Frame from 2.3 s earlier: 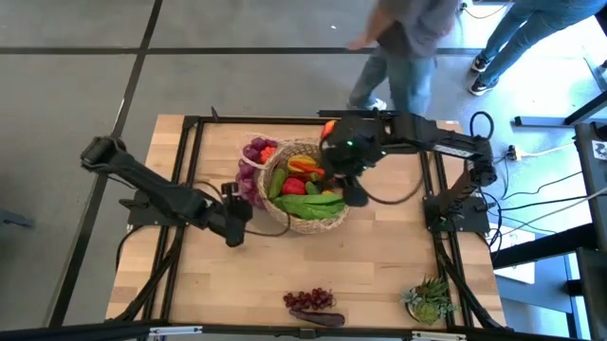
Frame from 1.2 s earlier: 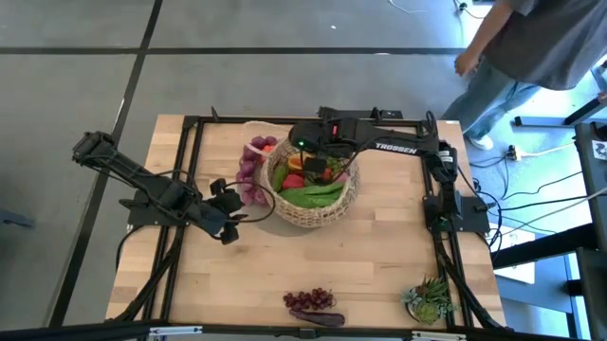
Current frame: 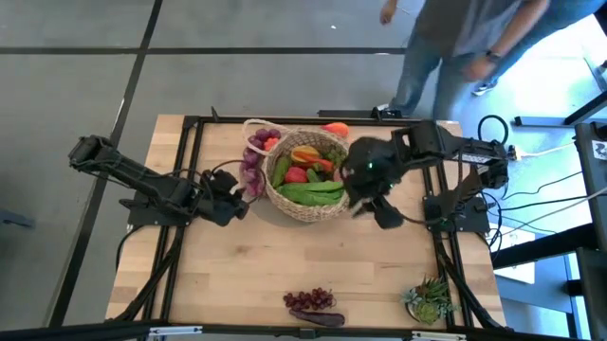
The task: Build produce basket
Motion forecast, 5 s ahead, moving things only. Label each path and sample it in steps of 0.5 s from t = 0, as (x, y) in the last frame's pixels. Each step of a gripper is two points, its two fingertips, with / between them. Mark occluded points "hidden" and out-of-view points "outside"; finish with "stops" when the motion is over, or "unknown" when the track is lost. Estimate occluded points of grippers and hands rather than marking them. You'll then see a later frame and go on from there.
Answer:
string of purple onions: (259, 163) (259, 163) (259, 163) (259, 163) (259, 163) (259, 162) (261, 162) (266, 159) (271, 157) (274, 153) (276, 152)
small orange pumpkin: (273, 147) (273, 147) (273, 147) (273, 147) (273, 147) (273, 147) (274, 146) (279, 144) (284, 142) (287, 140) (289, 138)
robot's left gripper: (241, 182)/(247, 188) (250, 168)/(256, 176) (253, 163)/(258, 170) (249, 165)/(254, 172) (244, 162)/(247, 170) (258, 183)/(259, 192) (258, 181)/(256, 189) (259, 183)/(256, 191) (265, 173)/(263, 181) (268, 170)/(266, 178) (266, 168)/(264, 174)
robot's right gripper: (353, 218)/(349, 211) (358, 236)/(354, 230) (352, 237)/(348, 230) (351, 237)/(347, 230) (350, 234)/(346, 228) (348, 231)/(344, 225) (346, 231)/(342, 225) (344, 231)/(341, 225) (341, 231)/(338, 225) (337, 231)/(333, 225) (333, 231)/(329, 224)

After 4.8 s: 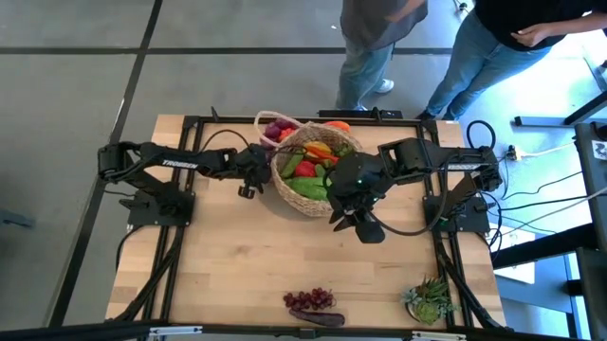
string of purple onions: (276, 152) (276, 152) (273, 153) (264, 157) stops
small orange pumpkin: (289, 138) (289, 138) (286, 139) (277, 142) stops
robot's left gripper: (266, 167)/(264, 175) (265, 170)/(264, 172) (261, 174)/(261, 174) (253, 176)/(253, 176) (256, 184)/(256, 184) (250, 178)/(250, 178) (245, 173)/(245, 173) (247, 156)/(248, 160) (241, 136)/(244, 140) (239, 130)/(242, 131) (235, 124)/(239, 125)
robot's right gripper: (335, 231)/(331, 224) (332, 231)/(329, 224) (332, 231)/(329, 224) (334, 231)/(330, 224) (333, 230)/(330, 224) (341, 223)/(340, 216) (341, 210)/(340, 206) (341, 208)/(341, 202) (347, 202)/(343, 191) stops

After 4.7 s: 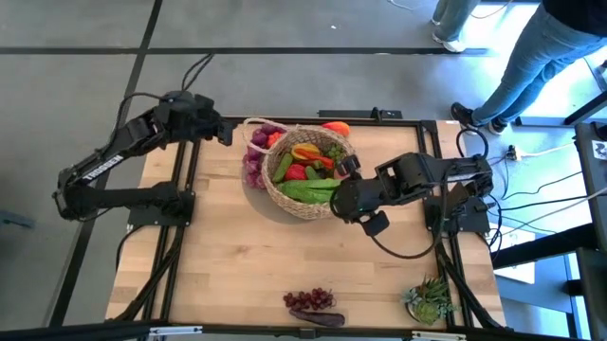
wicker produce basket: (308, 172) (308, 172) (308, 172) (309, 172) (310, 172) (310, 172) (307, 179) (309, 190) (321, 201) (326, 210) (341, 221)
string of purple onions: (261, 157) (261, 157) (261, 157) (261, 157) (261, 157) (261, 157) (262, 158) (265, 159) (274, 161) (281, 163) (287, 164)
small orange pumpkin: (277, 142) (277, 142) (277, 142) (277, 142) (277, 142) (277, 142) (279, 144) (283, 146) (291, 149) (298, 152) (301, 152)
robot's left gripper: (234, 123)/(237, 124) (241, 126)/(244, 127) (245, 128)/(248, 129) (247, 129)/(250, 130) (248, 129)/(249, 129) (252, 126)/(252, 126) (258, 122)/(258, 122) (264, 135)/(264, 135) (288, 153)/(288, 153) (294, 155)/(294, 155) (309, 173)/(309, 173)
robot's right gripper: (345, 202)/(341, 193) (345, 203)/(341, 193) (345, 203)/(341, 194) (347, 204)/(344, 196) (345, 199)/(345, 199) (344, 193)/(344, 192) (341, 183)/(341, 182) (343, 185)/(343, 185) (352, 198)/(352, 198) (358, 200)/(358, 199) (365, 216)/(365, 216)

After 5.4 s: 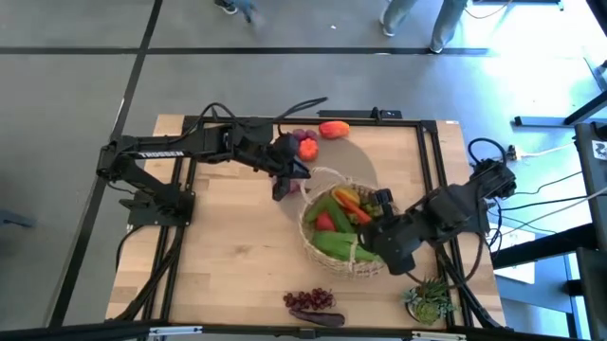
robot's left gripper: (311, 176)/(311, 176) (310, 174)/(310, 180) (305, 165)/(305, 172) (296, 157)/(298, 164) (279, 162)/(280, 169) (268, 152)/(270, 158) (269, 150)/(267, 157) (276, 161)/(274, 167) (281, 168)/(278, 174) (290, 176)/(287, 181) (295, 174)/(291, 179)
robot's right gripper: (369, 232)/(369, 232) (371, 235)/(370, 232) (374, 242)/(373, 238) (378, 248)/(377, 247) (382, 260)/(378, 248) (384, 260)/(379, 248) (379, 240)/(375, 227) (372, 227)/(370, 213) (365, 207)/(365, 194) (363, 200)/(365, 187) (363, 199)/(365, 186)

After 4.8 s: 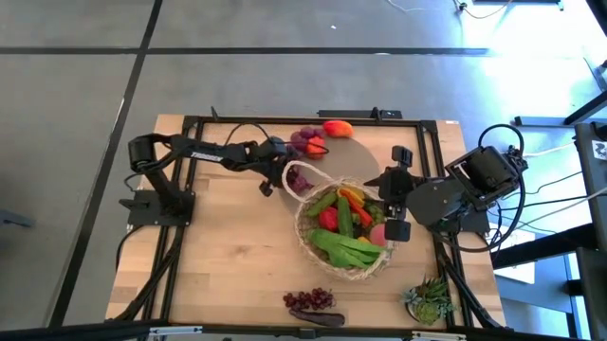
string of purple onions: (298, 160) (288, 160) (280, 159) (278, 159) (278, 159) (277, 157) (274, 156) (268, 153) (256, 136) (243, 115) (258, 142)
robot's left gripper: (295, 176)/(291, 181) (287, 169)/(284, 174) (271, 173)/(268, 177) (283, 175)/(281, 181) (287, 178)/(286, 183) (285, 180)/(285, 185) (283, 184)/(283, 185) (278, 178)/(278, 178) (264, 146)/(264, 146) (257, 119)/(257, 119) (260, 158)/(260, 158)

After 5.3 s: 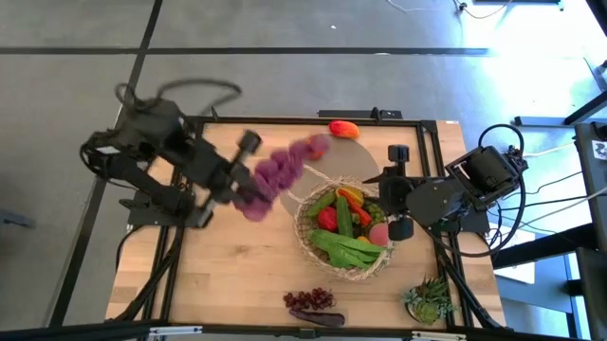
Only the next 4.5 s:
string of purple onions: (278, 177) (304, 199) (326, 216) stops
robot's left gripper: (268, 206)/(268, 206) (321, 254)/(321, 254) (336, 246)/(336, 246) (344, 241)/(343, 243) (345, 236)/(341, 243) (338, 217)/(335, 225) (324, 170)/(323, 178) (281, 139)/(283, 146) (268, 140)/(268, 146) (265, 170)/(264, 175)
robot's right gripper: (364, 197)/(364, 183) (364, 197)/(363, 184) (364, 197)/(363, 184) (364, 198)/(364, 184) (364, 198)/(363, 185) (368, 194)/(368, 180) (377, 174)/(378, 161) (377, 154)/(378, 141) (372, 148)/(374, 137) (371, 186)/(369, 176)

